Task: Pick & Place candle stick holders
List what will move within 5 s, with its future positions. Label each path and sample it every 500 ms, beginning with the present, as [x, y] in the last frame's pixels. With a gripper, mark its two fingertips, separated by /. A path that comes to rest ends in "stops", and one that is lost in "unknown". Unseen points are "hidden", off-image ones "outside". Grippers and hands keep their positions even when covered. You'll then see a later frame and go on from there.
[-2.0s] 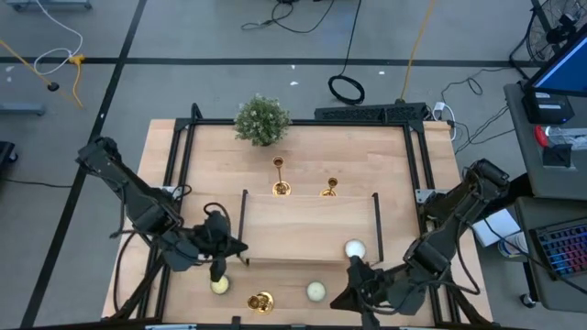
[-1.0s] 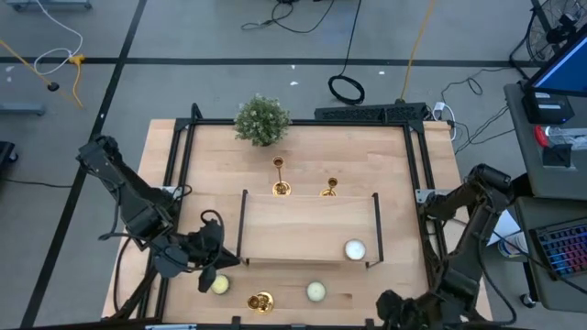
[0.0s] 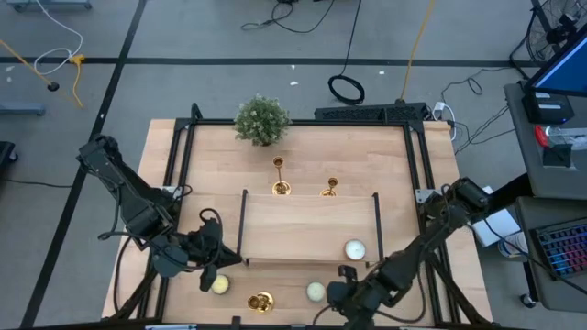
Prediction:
robot's right gripper: [333, 311]/[333, 311] [334, 305]/[334, 305] outside [351, 320]/[351, 320] [328, 311]/[328, 311] [315, 295]/[315, 295] [316, 297]/[316, 297] [316, 298]/[316, 298] [317, 297]/[317, 297] [322, 295]/[322, 295] [331, 294]/[331, 294]

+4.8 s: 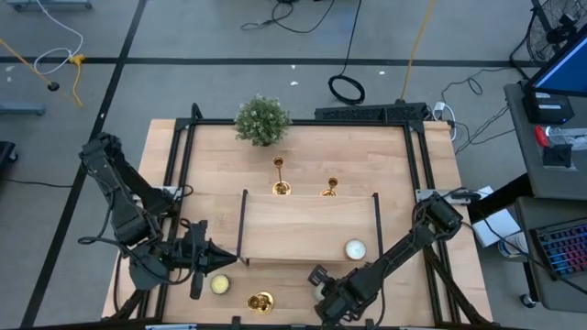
pale green candle in glass: [323, 292] [326, 292] [326, 293] [326, 293] [326, 293] [326, 292] [326, 293] [329, 294] [337, 296] [345, 299] [353, 302]
robot's right gripper: [328, 295]/[328, 295] [332, 293]/[332, 293] [332, 297]/[332, 297] [334, 299]/[334, 299] [328, 295]/[328, 295] [327, 295]/[327, 295] [331, 295]/[331, 295] [335, 298]/[335, 298] [345, 300]/[345, 300] [354, 307]/[354, 307] [362, 311]/[362, 311]

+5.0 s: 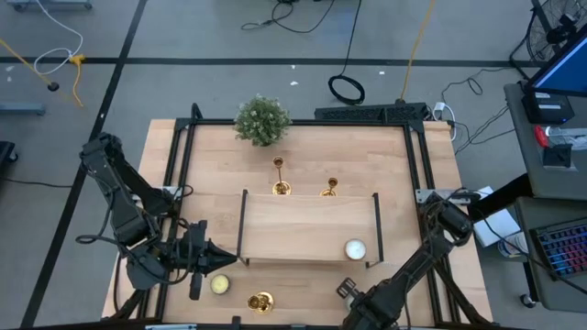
robot's left gripper: [237, 260]/[237, 261] [237, 260]/[237, 261] [237, 260]/[237, 261] [237, 264]/[237, 265] [242, 269]/[242, 271] [249, 261]/[248, 262] [246, 266]/[246, 267] [251, 250]/[251, 251] stops
robot's right gripper: [362, 311]/[362, 311] [368, 309]/[368, 309] [355, 296]/[355, 296] [354, 316]/[354, 316] [389, 321]/[389, 321] [379, 325]/[379, 325] outside/[367, 328] outside/[364, 321] outside/[357, 324] outside/[356, 314] outside/[349, 328]

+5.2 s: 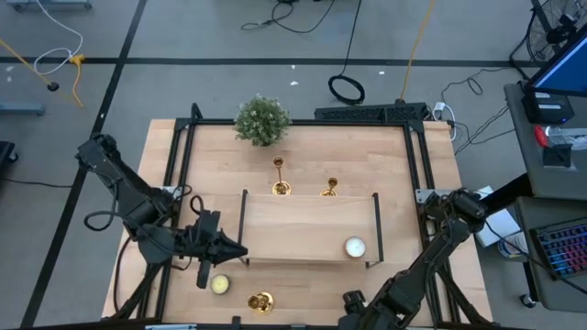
robot's left gripper: [248, 252]/[248, 253] [249, 253]/[249, 254] [252, 256]/[251, 257] [252, 256]/[252, 257] [252, 256]/[252, 257] [252, 256]/[252, 257] [252, 256]/[252, 257] [252, 256]/[252, 257] [252, 256]/[252, 257] [252, 263]/[251, 265] [242, 278]/[241, 279]
robot's right gripper: outside/[350, 328] [367, 325]/[355, 299] [368, 317]/[356, 292] [367, 319]/[355, 294] [366, 322]/[355, 297] [366, 320]/[355, 295] [364, 319]/[356, 297] [364, 319]/[358, 299] [352, 321]/[346, 300] [349, 321]/[341, 299] [326, 294]/[320, 270]

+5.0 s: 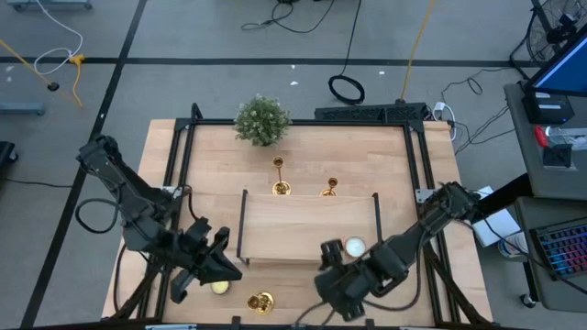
pale green candle in glass: hidden [291, 249] [274, 214] [274, 184] [280, 162] [283, 148] [281, 148] [278, 151] stops
robot's left gripper: [242, 278]/[241, 279] [233, 255]/[232, 256] [234, 238]/[235, 240] [239, 190]/[240, 191] [254, 164]/[262, 179] [271, 147]/[282, 172] [268, 140]/[283, 165] stops
robot's right gripper: [326, 294]/[320, 270] [288, 261]/[292, 239] [268, 226]/[278, 209] [268, 190]/[279, 176] [278, 161]/[290, 148] [274, 151]/[287, 140] [270, 156]/[283, 144] [269, 160]/[281, 147] stops

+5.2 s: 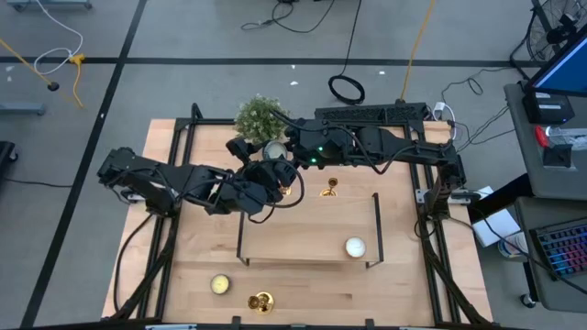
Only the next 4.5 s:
pale green candle in glass: [274, 153] [274, 155] [274, 162] [273, 170] [272, 186] [284, 201] [300, 217] [316, 233] [320, 247] [325, 245]
robot's left gripper: [270, 141]/[283, 161] [269, 146]/[283, 166] [270, 152]/[283, 172] [269, 158]/[282, 177] [268, 174]/[284, 191] [280, 203]/[294, 222] [304, 226]/[317, 246] [314, 222]/[326, 242] [320, 235]/[329, 257] [325, 234]/[331, 256]
robot's right gripper: [266, 162]/[278, 148] [267, 161]/[279, 147] [266, 159]/[281, 143] [276, 153]/[292, 134] [310, 144]/[323, 122] [330, 159]/[341, 136] [327, 189]/[340, 166] [323, 208]/[334, 182] [318, 213]/[326, 184] [320, 221]/[326, 191]

